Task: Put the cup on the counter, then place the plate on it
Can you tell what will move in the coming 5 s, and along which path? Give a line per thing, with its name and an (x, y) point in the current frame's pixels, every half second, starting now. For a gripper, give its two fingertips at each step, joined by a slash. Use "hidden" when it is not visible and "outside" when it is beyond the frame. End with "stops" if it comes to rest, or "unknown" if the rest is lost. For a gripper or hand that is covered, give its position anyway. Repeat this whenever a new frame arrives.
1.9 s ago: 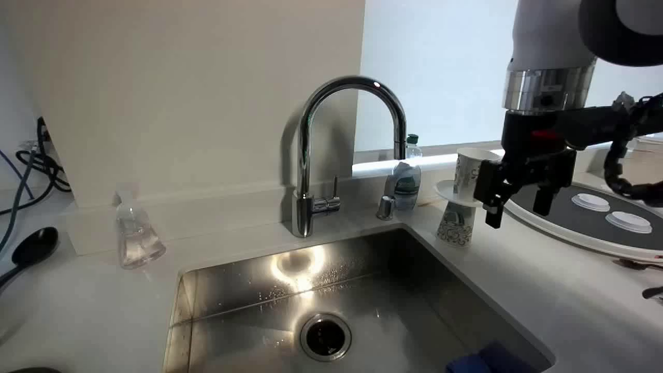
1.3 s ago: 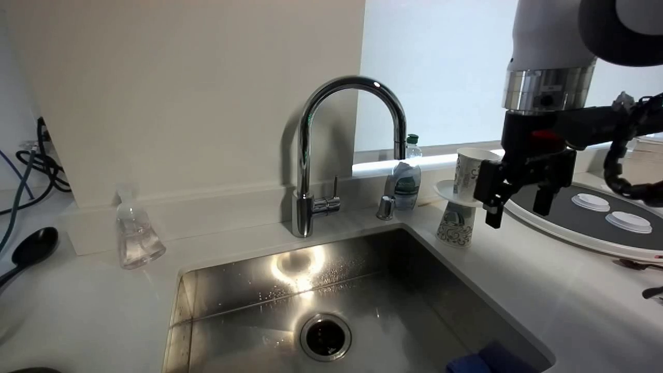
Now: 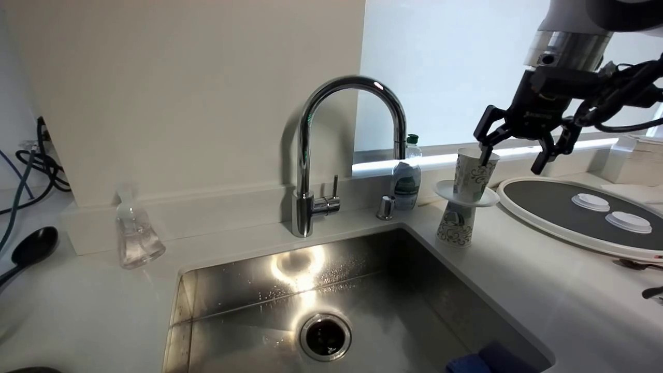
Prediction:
upright patterned paper cup: (473, 175) (473, 175) (473, 175) (473, 175) (474, 175) (476, 176) (476, 175) (479, 165) (509, 166) (540, 168) (573, 196)
gripper: (533, 172)/(485, 165) (532, 162)/(484, 153) (540, 161)/(492, 153) (530, 164)/(484, 154) (513, 172)/(489, 166) (499, 170)/(497, 169) (497, 168)/(495, 168) (501, 159)/(499, 159) (524, 147)/(522, 147) (568, 158)/(566, 158) (602, 187)/(600, 186)

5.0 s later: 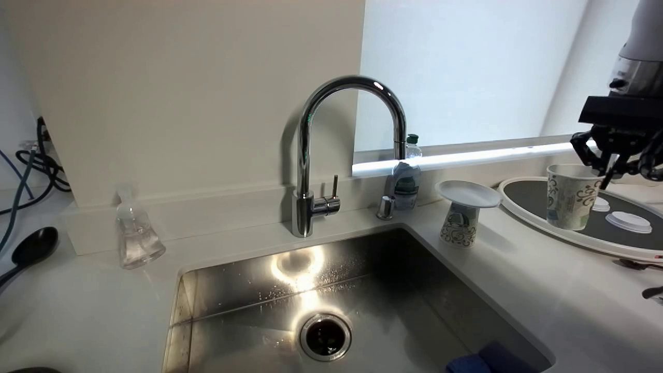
upright patterned paper cup: (573, 196) (571, 229) (541, 225) (524, 226) (517, 239) (511, 248) (515, 255) (519, 263) stops
gripper: (602, 187)/(600, 186) (603, 222)/(600, 222) (571, 220)/(568, 219) (553, 221)/(551, 220) (545, 233)/(542, 233) (536, 241)/(534, 241) (549, 254)/(521, 245) (566, 254)/(510, 237) (568, 242)/(512, 225) (573, 230)/(517, 212) (569, 225)/(517, 206)

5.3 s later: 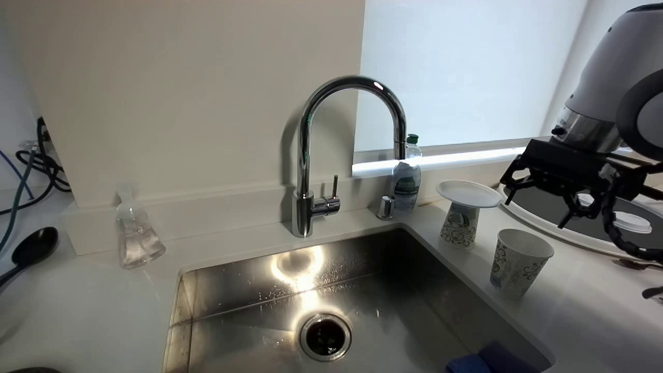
gripper: (559, 225)/(510, 204) (544, 228)/(499, 207) (538, 227)/(496, 206) (537, 221)/(496, 200) (528, 213)/(491, 193) (514, 212)/(485, 195) (497, 206)/(486, 200) (489, 199)/(488, 198) (491, 198)/(490, 197) (495, 193)/(494, 193) (497, 189)/(496, 189)

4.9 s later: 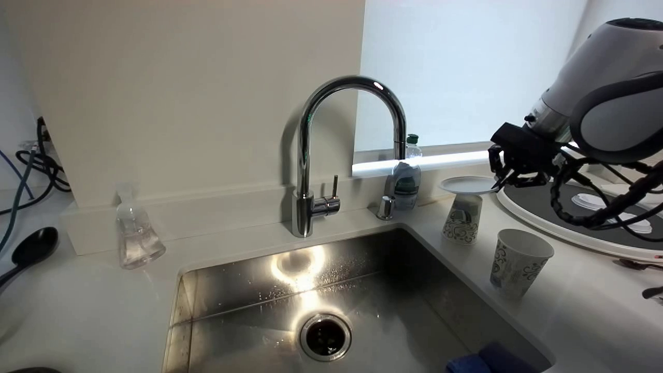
small white paper plate: (470, 185) (475, 180) (489, 182) (501, 185) (514, 188) (522, 199) (528, 206) (528, 209) (532, 217) (539, 225) (542, 230)
gripper: (496, 190)/(495, 190) (501, 185)/(500, 185) (515, 176)/(514, 175) (527, 181)/(526, 180) (542, 189)/(541, 188) (548, 198)/(547, 198) (552, 206)/(551, 206) (549, 206)/(548, 206) (551, 214)/(550, 213) (556, 220)/(555, 219) (557, 222)/(556, 222)

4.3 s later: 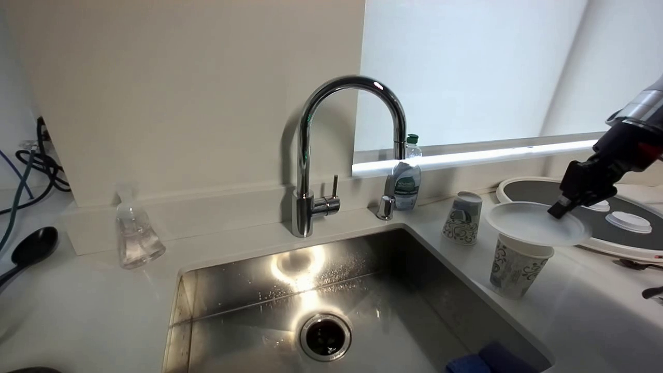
small white paper plate: (539, 224) (541, 229) (543, 233) (545, 238) (545, 243) (544, 244) (542, 240) stops
gripper: (554, 218)/(554, 218) (557, 221)/(556, 221) (559, 226)/(558, 226) (559, 230)/(558, 230) (558, 235)/(557, 234) stops

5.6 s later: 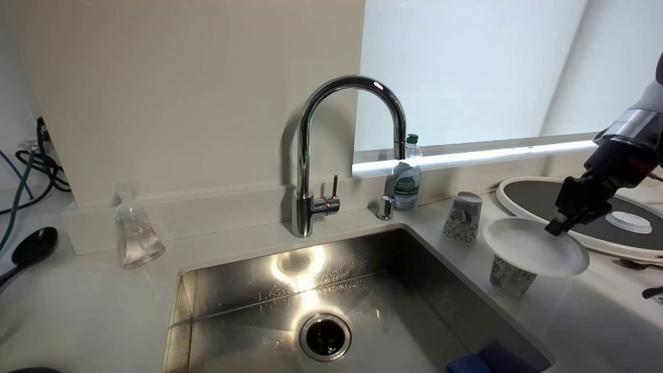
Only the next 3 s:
gripper: (554, 237)/(551, 235) (563, 238)/(548, 229) (569, 236)/(548, 224) (574, 228)/(552, 220) (584, 224)/(555, 221) (598, 230)/(567, 229) (598, 224)/(564, 225)

